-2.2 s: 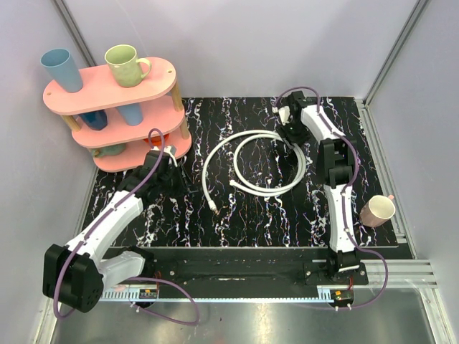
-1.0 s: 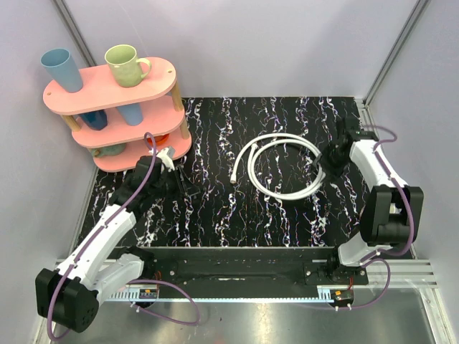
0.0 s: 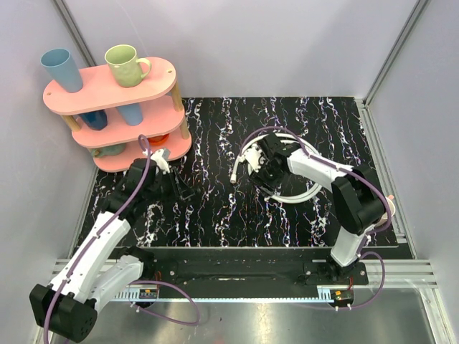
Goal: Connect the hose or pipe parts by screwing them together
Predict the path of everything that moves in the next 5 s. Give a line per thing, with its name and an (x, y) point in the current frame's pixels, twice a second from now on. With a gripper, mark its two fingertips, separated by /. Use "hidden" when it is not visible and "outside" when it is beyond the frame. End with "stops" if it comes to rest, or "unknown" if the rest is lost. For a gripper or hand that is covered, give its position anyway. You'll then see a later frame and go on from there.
white coiled hose: (280, 168) (279, 169) (275, 182) (267, 193) (267, 203) stops
black pipe fitting: (189, 194) (189, 189) (187, 186) (186, 185) (186, 184) (186, 184) (186, 186) (188, 191) stops
left gripper: (191, 191)/(186, 197) (190, 186)/(186, 192) (188, 183)/(184, 189) (187, 182)/(183, 188) (188, 181)/(184, 187) (188, 181)/(184, 187) (187, 183)/(183, 188) (190, 188)/(185, 194) stops
right gripper: (264, 194)/(273, 193) (266, 198)/(273, 194) (251, 200)/(258, 197) (231, 199)/(239, 199) (226, 197)/(234, 201) (219, 187)/(229, 188) (232, 150)/(242, 154) (242, 161)/(243, 168) stops

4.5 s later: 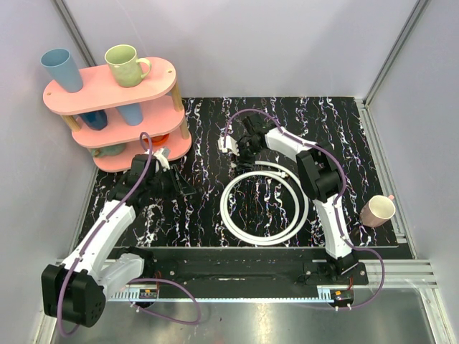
black pipe fitting: (189, 191) (188, 189) (187, 177) (192, 160) (200, 158) (205, 156) (207, 156) (209, 157) (211, 159) (213, 162) (217, 164)
left gripper: (191, 188)/(186, 194) (191, 186)/(186, 192) (189, 174)/(185, 180) (194, 157)/(191, 163) (201, 155)/(198, 161) (206, 152)/(203, 158) (207, 152)/(205, 159) (209, 153)/(207, 160) (211, 155)/(209, 161) (213, 158)/(211, 164) (217, 161)/(215, 168)
right gripper: (241, 161)/(242, 169) (241, 160)/(242, 167) (239, 155)/(239, 161) (237, 154)/(237, 161) (236, 151)/(236, 157) (235, 150)/(235, 156) (234, 155)/(234, 161) (235, 155)/(235, 161) (236, 156)/(236, 163) (237, 159)/(237, 165) (238, 162)/(239, 168)

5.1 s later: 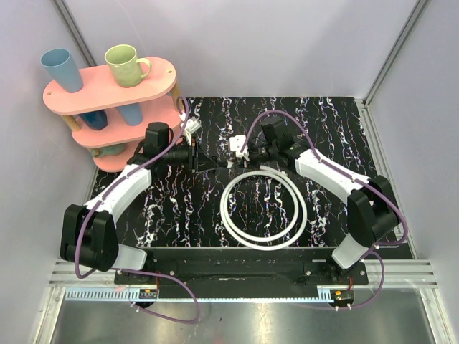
black pipe fitting: (217, 165) (220, 169) (222, 172) (221, 166) (222, 162) (222, 158) (222, 157) (222, 157) (222, 159) (226, 172) (225, 167)
left gripper: (217, 162)/(216, 168) (220, 166)/(218, 173) (222, 169)/(219, 176) (222, 164)/(219, 169) (222, 159)/(220, 165) (223, 155)/(221, 161) (223, 154)/(220, 160) (223, 154)/(222, 160) (223, 156)/(221, 162) (226, 169)/(223, 175) (225, 164)/(222, 171)
right gripper: (238, 162)/(239, 168) (239, 167)/(240, 173) (237, 171)/(240, 177) (236, 165)/(238, 171) (236, 162)/(238, 168) (237, 158)/(239, 164) (236, 157)/(238, 163) (236, 157)/(238, 163) (236, 155)/(239, 162) (230, 148)/(238, 160) (241, 145)/(245, 167)

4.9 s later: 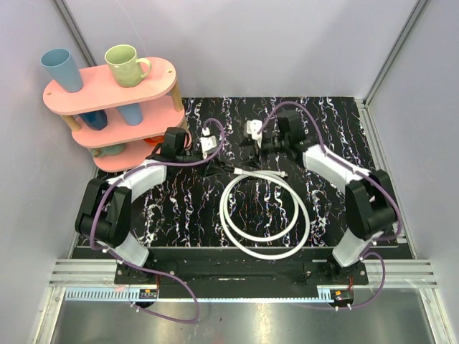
white coiled hose: (265, 212) (263, 209) (263, 209) (263, 209) (263, 209) (262, 206) (262, 203) (262, 200) stops
black pipe fitting: (225, 168) (227, 157) (227, 158) (226, 158) (225, 158) (225, 154) (226, 150) (223, 145) stops
left gripper: (225, 166)/(222, 173) (227, 154)/(224, 161) (227, 155)/(224, 162) (227, 156)/(224, 163) (227, 156)/(224, 163) (225, 151)/(222, 158) (226, 147)/(224, 154) (223, 142)/(222, 148) (221, 138)/(220, 145) (222, 140)/(221, 147) (224, 141)/(222, 148)
right gripper: (240, 145)/(245, 166) (249, 146)/(246, 180) (247, 147)/(244, 180) (246, 150)/(243, 180) (243, 158)/(242, 174) (240, 154)/(240, 160) (241, 151)/(241, 158) (241, 146)/(241, 155) (245, 139)/(242, 156) (242, 135)/(240, 159) (240, 140)/(238, 150)

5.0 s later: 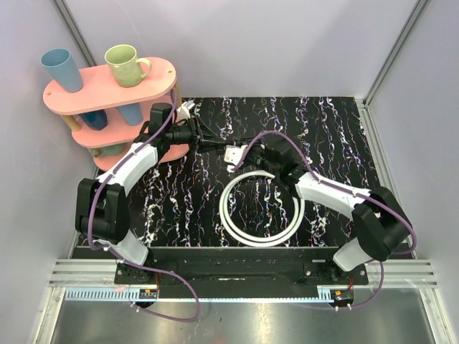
black pipe fitting: (223, 145) (226, 149) (229, 153) (233, 149) (232, 150) (228, 149) (228, 153) (231, 158) (233, 150) (236, 150) (233, 147)
left gripper: (224, 141)/(222, 148) (226, 145)/(224, 152) (229, 150)/(227, 157) (234, 144)/(232, 151) (233, 145)/(231, 152) (229, 145)/(227, 153) (229, 149)/(226, 157) (232, 155)/(230, 163) (235, 145)/(233, 152) stops
right gripper: (240, 140)/(238, 150) (240, 146)/(240, 154) (242, 150)/(243, 160) (257, 134)/(252, 165) (248, 140)/(244, 159) (244, 145)/(243, 156) (248, 146)/(247, 163) (259, 143)/(255, 176) (262, 136)/(255, 166) (252, 146)/(250, 157) (245, 146)/(245, 154)

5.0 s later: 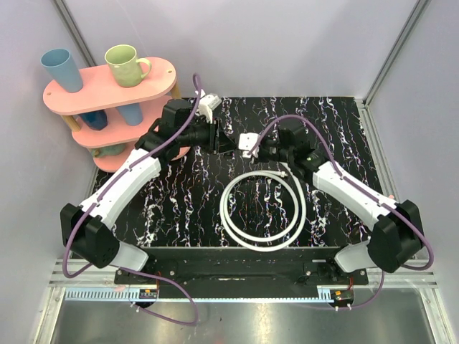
white coiled hose: (264, 201) (265, 204) (264, 205) (265, 203) (266, 203) (266, 204) (264, 206) stops
black pipe fitting: (233, 147) (236, 153) (235, 155) (233, 151) (236, 153) (233, 153) (232, 156) (238, 166) (233, 166) (233, 160) (234, 157)
left gripper: (235, 143)/(233, 150) (236, 150)/(233, 157) (235, 152)/(234, 159) (235, 147)/(233, 153) (237, 148)/(235, 155) (235, 148)/(233, 155) (233, 153)/(231, 160) (239, 162)/(236, 169) (236, 163)/(232, 169) (235, 155)/(233, 161) (236, 152)/(234, 158)
right gripper: (245, 145)/(245, 153) (246, 153)/(247, 161) (249, 152)/(248, 166) (262, 138)/(253, 166) (257, 139)/(252, 164) (247, 149)/(246, 157) (243, 153)/(245, 162) (247, 160)/(251, 175) (254, 149)/(252, 178) (250, 145)/(246, 171) (248, 151)/(246, 161)

